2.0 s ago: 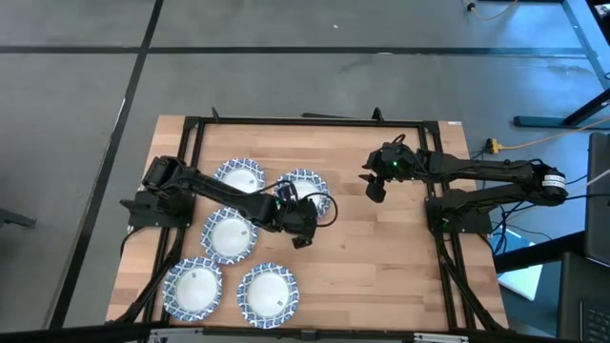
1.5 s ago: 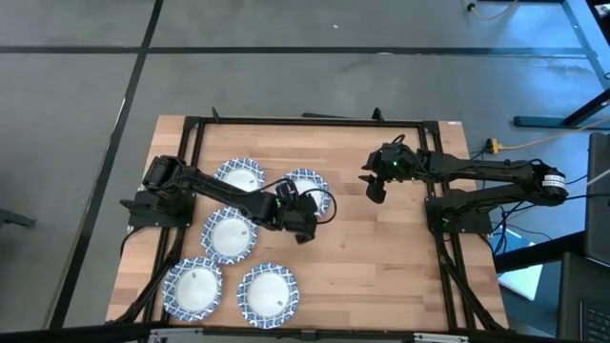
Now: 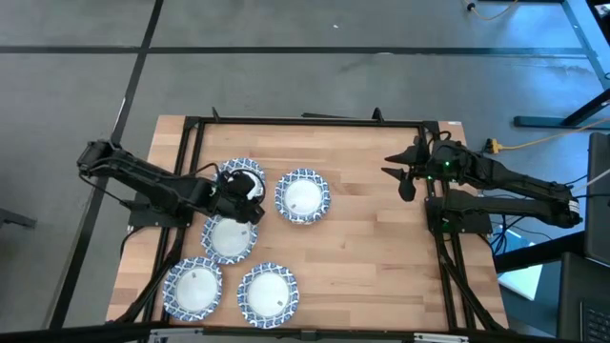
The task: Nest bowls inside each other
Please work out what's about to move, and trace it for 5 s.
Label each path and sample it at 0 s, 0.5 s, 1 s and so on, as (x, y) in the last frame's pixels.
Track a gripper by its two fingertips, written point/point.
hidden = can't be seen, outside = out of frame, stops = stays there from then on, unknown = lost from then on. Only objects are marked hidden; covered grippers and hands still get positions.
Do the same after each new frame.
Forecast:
blue patterned paper bowl: (238, 183) (239, 183) (241, 183) (239, 183) (238, 183) (240, 182) (249, 177) (259, 170) (270, 163) (297, 169) (304, 191)
robot's left gripper: (253, 186)/(262, 195) (251, 181)/(263, 192) (253, 181)/(265, 191) (249, 194)/(262, 203) (249, 199)/(261, 208) (251, 196)/(259, 201) (252, 196)/(256, 199) (257, 188)/(257, 188) (281, 177)/(281, 177) (304, 186)/(304, 186) (306, 206)/(306, 206)

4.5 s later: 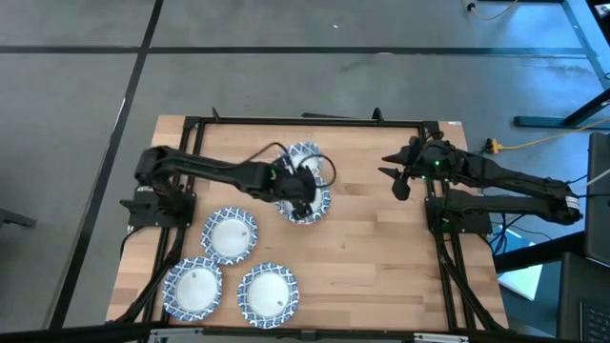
blue patterned paper bowl: (297, 169) (304, 191) (304, 193) stops
robot's left gripper: (304, 186)/(304, 186) (306, 206)/(306, 206) (306, 208)/(308, 211) (309, 202)/(313, 210) (298, 207)/(301, 216) (281, 195)/(286, 204) (254, 200)/(260, 207) (248, 211)/(251, 220) (244, 210)/(245, 219) (244, 204)/(245, 213) (240, 210)/(240, 218)

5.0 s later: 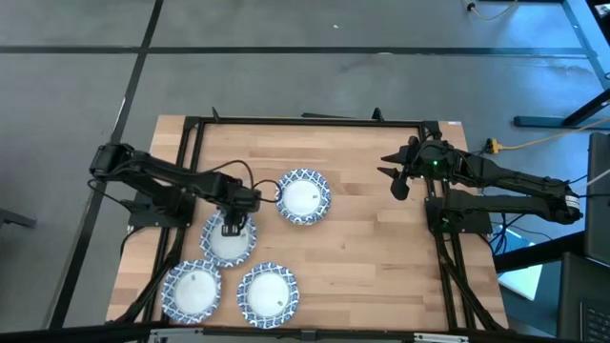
blue patterned paper bowl: (228, 238) (230, 238) (241, 233) (251, 228) (275, 198) (296, 191) (305, 194) stops
robot's left gripper: (240, 210)/(240, 218) (241, 210)/(241, 219) (245, 211)/(245, 213) (247, 209)/(247, 209) (260, 182)/(260, 183) (284, 178)/(284, 178) (289, 181)/(289, 182) (287, 179)/(291, 181) (293, 176)/(298, 180) (281, 161)/(286, 166) (275, 202)/(278, 209)

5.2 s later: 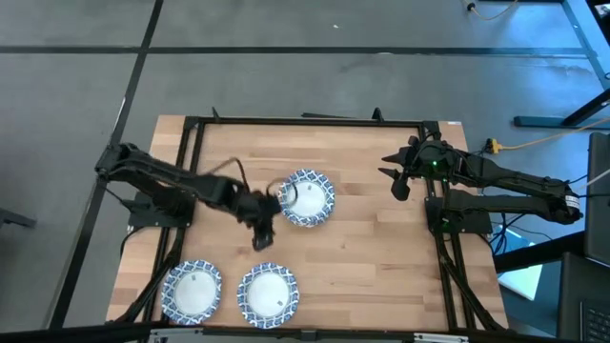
blue patterned paper bowl: (268, 295) (267, 297) (267, 296) (268, 296) (267, 298) (268, 299) (274, 292) (299, 238) (310, 198) stops
robot's left gripper: (273, 224)/(275, 233) (271, 264)/(273, 273) (269, 264)/(272, 273) (270, 264)/(272, 272) (273, 263)/(275, 272) (270, 265)/(271, 270) (273, 265)/(273, 265) (291, 223)/(291, 223) (291, 179)/(291, 179) (289, 177)/(291, 178) (287, 174)/(294, 178)

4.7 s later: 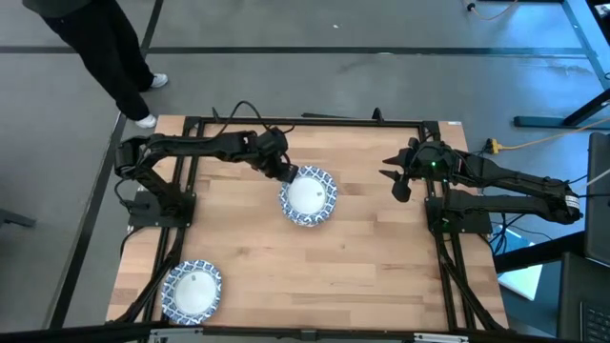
blue patterned paper bowl: (192, 292) (192, 292) (192, 292) (192, 292) (192, 292) (192, 292) (192, 292) (192, 294) (224, 272) (275, 234) (315, 197)
robot's left gripper: (288, 177)/(292, 178) (285, 175)/(291, 180) (262, 212)/(263, 221) (243, 259)/(240, 269) (236, 270)/(232, 280) (222, 268)/(214, 277) (220, 270)/(212, 277) (218, 271)/(215, 274) (225, 274)/(225, 274) (268, 246)/(268, 246) (296, 181)/(296, 181)

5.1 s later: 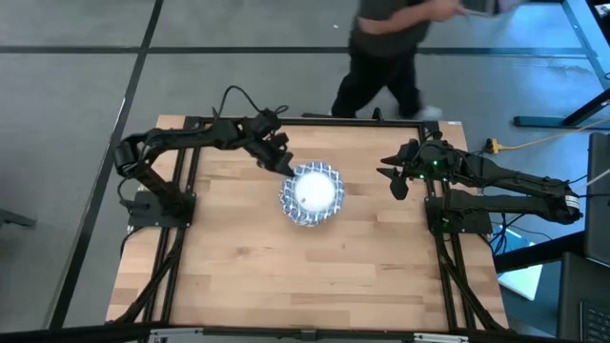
robot's left gripper: (294, 177)/(294, 177) (293, 180)/(294, 180) (291, 179)/(297, 180) (291, 171)/(298, 173) (292, 142)/(297, 146) (293, 114)/(296, 121) (281, 99)/(284, 107) (275, 105)/(278, 113) (258, 107)/(261, 116) stops
robot's right gripper: (377, 170)/(381, 162) (377, 171)/(380, 163) (378, 172)/(381, 163) (378, 172)/(380, 163) (378, 166)/(382, 158) (381, 154)/(385, 146) (395, 150)/(400, 142) (399, 152)/(404, 144) (399, 153)/(404, 145) (399, 153)/(404, 144) (405, 153)/(409, 145)

